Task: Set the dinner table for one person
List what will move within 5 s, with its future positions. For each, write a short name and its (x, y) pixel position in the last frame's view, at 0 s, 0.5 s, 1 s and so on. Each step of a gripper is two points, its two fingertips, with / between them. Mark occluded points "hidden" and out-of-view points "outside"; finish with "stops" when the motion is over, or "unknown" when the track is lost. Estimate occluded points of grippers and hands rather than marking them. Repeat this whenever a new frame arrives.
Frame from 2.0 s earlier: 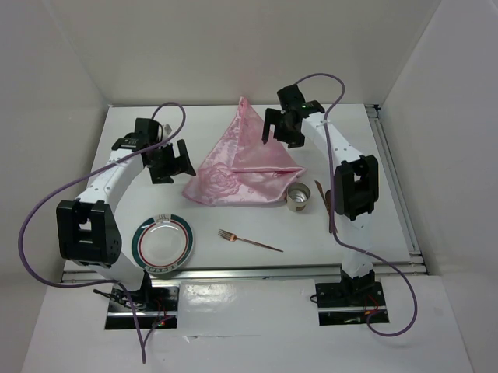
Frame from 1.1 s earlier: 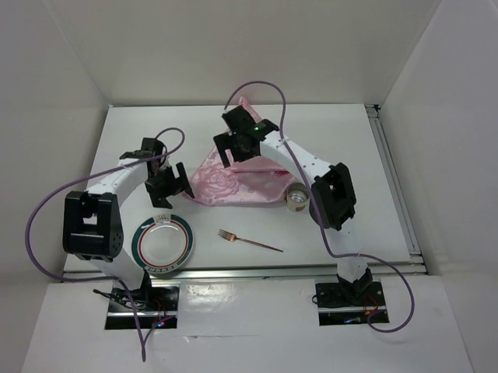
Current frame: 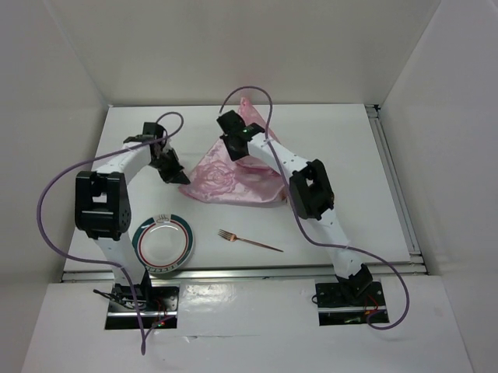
pink satin cloth: (241, 166) (241, 166) (242, 166) (230, 158) (192, 137) (215, 166) (215, 166) (215, 166) (216, 166) (219, 161) (216, 162)
robot's left gripper: (188, 182)/(188, 182) (161, 156)/(179, 145) (176, 198)/(190, 187) (182, 170)/(182, 170) (146, 98)/(146, 98) (154, 136)/(172, 123) (141, 156)/(157, 147) (137, 185)/(155, 174) (155, 176)/(156, 175) (149, 146)/(149, 146) (142, 137)/(154, 129)
robot's right gripper: (238, 157)/(238, 157) (254, 116)/(254, 116) (249, 126)/(249, 126) (250, 127)/(250, 127) (265, 118)/(265, 118) (278, 175)/(293, 178) (265, 143)/(282, 145) (274, 156)/(290, 159) (276, 160)/(276, 160) (278, 146)/(278, 146) (281, 136)/(284, 137)

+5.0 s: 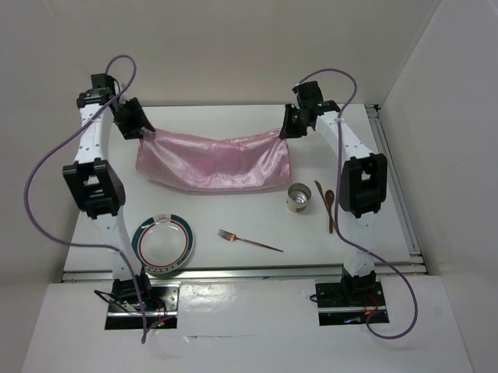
pink satin cloth: (216, 162) (218, 161) (218, 161) (218, 161) (216, 162) (216, 162) (216, 162) (216, 143) (218, 148) (217, 154) (206, 160)
metal cup: (298, 197) (298, 197) (298, 197) (301, 198) (307, 200) stops
robot's left gripper: (142, 137)/(154, 129) (127, 170)/(147, 158) (136, 192)/(154, 179) (147, 175)/(147, 175) (132, 168)/(148, 157) (133, 199)/(152, 184) (146, 189)/(146, 189) (140, 147)/(140, 147) (139, 143)/(139, 143) (143, 162)/(143, 162) (126, 164)/(126, 164)
robot's right gripper: (281, 136)/(284, 137) (284, 158)/(301, 162) (270, 167)/(281, 168) (280, 190)/(285, 190) (280, 190)/(289, 190) (274, 179)/(291, 181) (274, 185)/(289, 187) (273, 158)/(273, 158) (281, 161)/(281, 161) (275, 172)/(290, 175) (260, 187)/(273, 193)

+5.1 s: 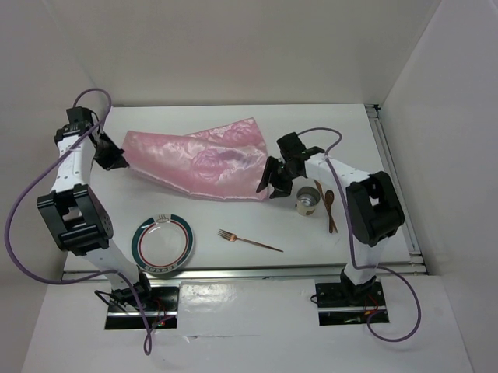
pink satin cloth: (203, 162) (203, 162) (199, 152) (202, 141) (212, 135) (230, 134) (226, 99) (231, 132) (230, 153) (230, 155) (229, 164)
robot's left gripper: (126, 164)/(126, 164) (127, 165)/(127, 165) (128, 163)/(128, 163) (112, 95)/(112, 95) (111, 89)/(111, 89) (151, 86)/(151, 86) (137, 52)/(137, 52) (157, 151)/(164, 139) (166, 139)/(166, 139) (180, 167)/(180, 167) (179, 195)/(179, 195)
robot's right gripper: (258, 191)/(270, 196) (257, 194)/(268, 200) (262, 185)/(262, 185) (285, 100)/(285, 100) (307, 96)/(307, 96) (302, 93)/(302, 93) (306, 59)/(306, 59) (293, 151)/(308, 160) (297, 135)/(299, 136) (271, 167)/(271, 167) (275, 188)/(275, 188)

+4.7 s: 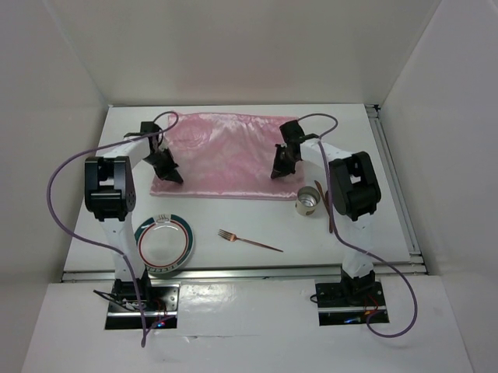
pink satin cloth: (230, 156) (228, 168) (230, 172) (230, 172) (230, 172) (234, 173) stops
metal cup: (307, 200) (308, 201) (311, 206) (311, 206) (312, 206) (315, 183) (302, 142) (292, 134) stops
robot's left gripper: (181, 181)/(181, 181) (178, 199)/(178, 199) (177, 198)/(177, 198) (181, 184)/(181, 184) (194, 190)/(194, 190) (200, 197)/(200, 197) (191, 192)/(200, 191) (151, 187)/(171, 178) (143, 187)/(166, 175) (131, 159)/(156, 147) (128, 156)/(153, 144)
robot's right gripper: (273, 177)/(273, 177) (275, 195)/(275, 195) (274, 190)/(283, 192) (313, 170)/(333, 180) (315, 208)/(327, 215) (329, 191)/(329, 191) (310, 139)/(310, 139) (301, 136)/(301, 136) (293, 132)/(307, 139) (259, 142)/(276, 146) (196, 231)/(210, 227)

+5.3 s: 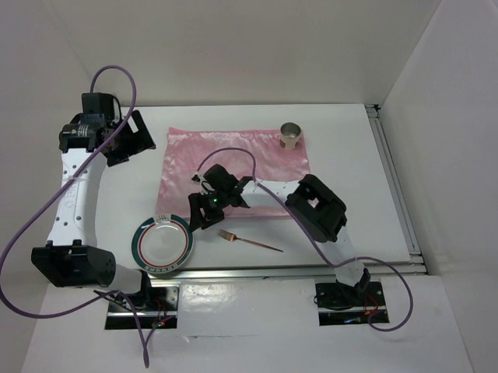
green-rimmed white plate: (163, 244) (160, 247) (170, 228) (201, 177) (233, 165) (240, 173) stops
dark wooden spoon: hidden (330, 210) (330, 210) (330, 210) (330, 210) (330, 210) (330, 210) (330, 210) (329, 210) (318, 202) (286, 183)
robot's left gripper: (128, 158)/(153, 146) (129, 159)/(154, 147) (129, 159)/(154, 147) (130, 153)/(155, 141) (132, 153)/(157, 141) (135, 156)/(160, 144) (143, 161)/(167, 150) (148, 161)/(172, 150) stops
robot's right gripper: (190, 231)/(201, 228) (187, 239)/(190, 238) (191, 221)/(191, 221) (237, 169)/(238, 169) (259, 168)/(259, 168) (256, 172)/(270, 181) (308, 163)/(320, 170) (328, 202)/(336, 206) (330, 209)/(331, 209) (325, 189)/(326, 190) (285, 181)/(286, 181)

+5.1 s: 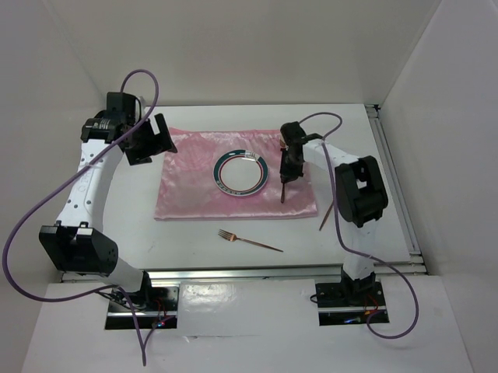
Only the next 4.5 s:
copper knife: (331, 207) (331, 207) (331, 207) (331, 206) (325, 196) (305, 179) (295, 186) stops
copper fork: (248, 240) (248, 240) (248, 240) (248, 240) (248, 240) (248, 240) (248, 240) (248, 243) (248, 252) (218, 212)
robot's left gripper: (151, 160)/(176, 150) (150, 160)/(175, 150) (156, 164)/(181, 155) (180, 191)/(204, 184) (187, 188)/(211, 180) (213, 221)/(237, 210) (229, 239)/(251, 226) (236, 247)/(253, 233) (246, 242)/(246, 242) (230, 216)/(230, 216)
robot's right gripper: (284, 181)/(285, 181) (292, 178)/(301, 180) (331, 209)/(338, 214) (327, 206)/(332, 209) (329, 200)/(329, 200) (300, 177)/(300, 177) (286, 183)/(300, 185) (288, 166)/(303, 168) (294, 170)/(309, 173) (295, 170)/(310, 173)

